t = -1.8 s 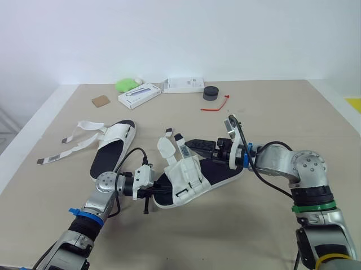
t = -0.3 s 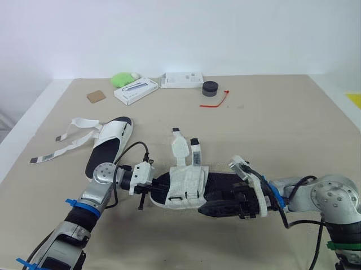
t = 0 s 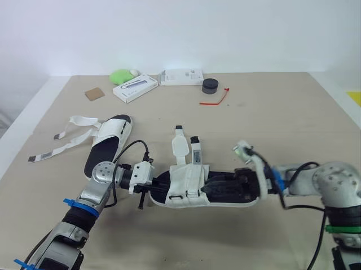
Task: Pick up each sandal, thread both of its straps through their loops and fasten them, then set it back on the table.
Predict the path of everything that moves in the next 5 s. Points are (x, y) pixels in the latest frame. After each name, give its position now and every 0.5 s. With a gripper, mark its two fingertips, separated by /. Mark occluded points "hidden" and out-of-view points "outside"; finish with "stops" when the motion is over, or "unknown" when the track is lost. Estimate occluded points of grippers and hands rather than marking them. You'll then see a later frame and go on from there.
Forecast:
right gripper: (200, 190)/(204, 183) (191, 145)/(193, 143) (177, 143)/(179, 140) (179, 138)/(182, 136) (181, 134)/(184, 132) (178, 148)/(181, 146) (179, 143)/(182, 141) (167, 140)/(171, 139) (156, 137)/(160, 137) (157, 127)/(159, 128) (168, 144)/(170, 142)

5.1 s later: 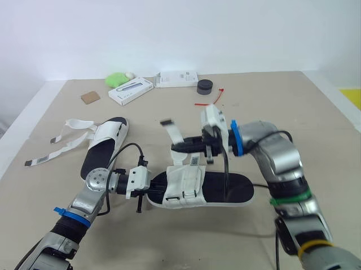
white sandal with black insole: (198, 186) (198, 186) (199, 186) (199, 187) (200, 189) (201, 189) (201, 190) (201, 189) (201, 189) (203, 190) (206, 192)
white sandal with black insole: (104, 148) (106, 149) (108, 150) (107, 151) (107, 149) (107, 149) (108, 149) (108, 149) (108, 150) (110, 149) (113, 149)
left gripper: (168, 187)/(168, 191) (169, 187)/(168, 190) (170, 187)/(169, 191) (170, 189)/(169, 192) (171, 191)/(170, 194) (171, 192)/(170, 195) (171, 192)/(171, 195) (171, 191)/(171, 195) (171, 191)/(171, 194) (174, 191)/(173, 194) (177, 192)/(176, 196)
right gripper: (171, 148)/(172, 146) (180, 165)/(181, 164) (222, 181)/(222, 152) (224, 198)/(218, 168) (213, 204)/(209, 181) (212, 205)/(211, 194) (199, 192)/(200, 190) (174, 171)/(176, 170) (168, 170)/(170, 171) (173, 185)/(175, 186) (174, 188)/(177, 189)

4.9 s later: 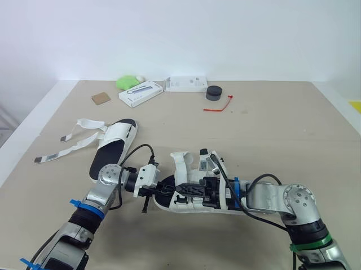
white sandal with black insole: (206, 191) (206, 193) (207, 194) (206, 194) (205, 195) (205, 195) (205, 196) (203, 195) (201, 196) stops
white sandal with black insole: (113, 149) (114, 150) (115, 150) (114, 150) (113, 150) (112, 150) (112, 151) (110, 151) (108, 152) (105, 154) (105, 154)
left gripper: (177, 192)/(176, 196) (177, 193)/(176, 196) (178, 193)/(177, 197) (177, 194)/(176, 197) (176, 194)/(176, 198) (175, 195)/(175, 198) (175, 195)/(174, 198) (174, 195)/(173, 198) (171, 196)/(171, 199) (169, 197)/(168, 200) (169, 197)/(168, 201)
right gripper: (174, 188)/(177, 190) (175, 184)/(177, 186) (176, 189)/(179, 190) (175, 192)/(177, 193) (173, 193)/(176, 193) (172, 194)/(174, 194) (171, 194)/(173, 195) (170, 193)/(172, 193) (168, 192)/(171, 193) (167, 193)/(169, 194) (167, 197)/(169, 196)

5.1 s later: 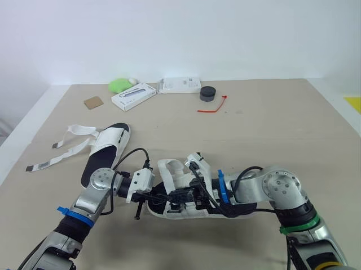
white sandal with black insole: (200, 197) (202, 198) (203, 198) (205, 198) (207, 198) (207, 197) (208, 198) (208, 198) (210, 199) stops
white sandal with black insole: (105, 154) (108, 153) (109, 153) (111, 151) (112, 150) (112, 150) (113, 150) (114, 150) (116, 149) stops
left gripper: (169, 197)/(168, 201) (171, 198)/(170, 201) (172, 198)/(171, 201) (174, 197)/(173, 200) (174, 196)/(174, 200) (175, 196)/(174, 200) (175, 196)/(175, 200) (176, 196)/(176, 200) (178, 196)/(178, 199) stops
right gripper: (167, 197)/(169, 196) (168, 201)/(170, 200) (166, 205)/(168, 203) (173, 206)/(178, 198) (172, 193)/(177, 190) (167, 192)/(171, 191) (171, 190)/(174, 190) (175, 203)/(179, 198) (179, 215)/(184, 204) (182, 207)/(186, 195) (179, 194)/(183, 188)

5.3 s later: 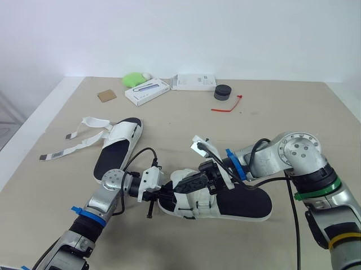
white sandal with black insole: (213, 199) (212, 200) (213, 200) (214, 199) (215, 199) (212, 197) (210, 195) (212, 194) (212, 191) (212, 188) (214, 184)
left gripper: (180, 195)/(180, 199) (180, 195)/(180, 199) (181, 195)/(180, 199) (182, 195)/(181, 198) (182, 195)/(182, 198) (179, 195)/(179, 198) (178, 195)/(178, 198) (181, 195)/(180, 199) (182, 194)/(182, 198) (184, 193)/(183, 196) (184, 185)/(184, 188)
right gripper: (173, 191)/(177, 188) (181, 201)/(183, 198) (182, 223)/(187, 197) (202, 198)/(205, 179) (204, 242)/(209, 217) (184, 241)/(194, 223) (176, 229)/(181, 224) (182, 217)/(184, 215) (179, 196)/(182, 196) (177, 175)/(179, 177) (196, 184)/(198, 179)

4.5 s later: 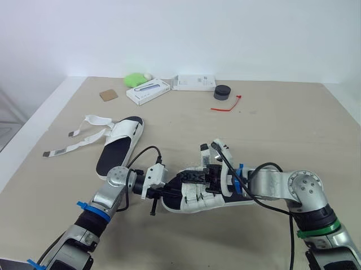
white sandal with black insole: (212, 188) (214, 184) (216, 181) (219, 178) (217, 177) (212, 177) (225, 167) (252, 151) (275, 138) (269, 135) (270, 137)
white sandal with black insole: (120, 146) (119, 143) (118, 140) (118, 137) (117, 135) (117, 135) (117, 134) (116, 134) (115, 134) stops
left gripper: (184, 193)/(183, 196) (184, 185)/(184, 188) (185, 176)/(184, 179) (186, 168)/(185, 171) (169, 166)/(169, 169) (159, 163)/(159, 165) (159, 160)/(159, 163) (162, 158)/(162, 161) (165, 156)/(165, 159) (142, 137)/(143, 140) (111, 144)/(118, 146)
right gripper: (177, 175)/(179, 177) (196, 184)/(198, 179) (216, 192)/(218, 181) (236, 200)/(237, 183) (218, 200)/(225, 183) (209, 193)/(217, 182) (218, 176)/(227, 169) (235, 156)/(246, 150) (252, 142)/(269, 130) (230, 151)/(242, 128) (208, 151)/(218, 129)

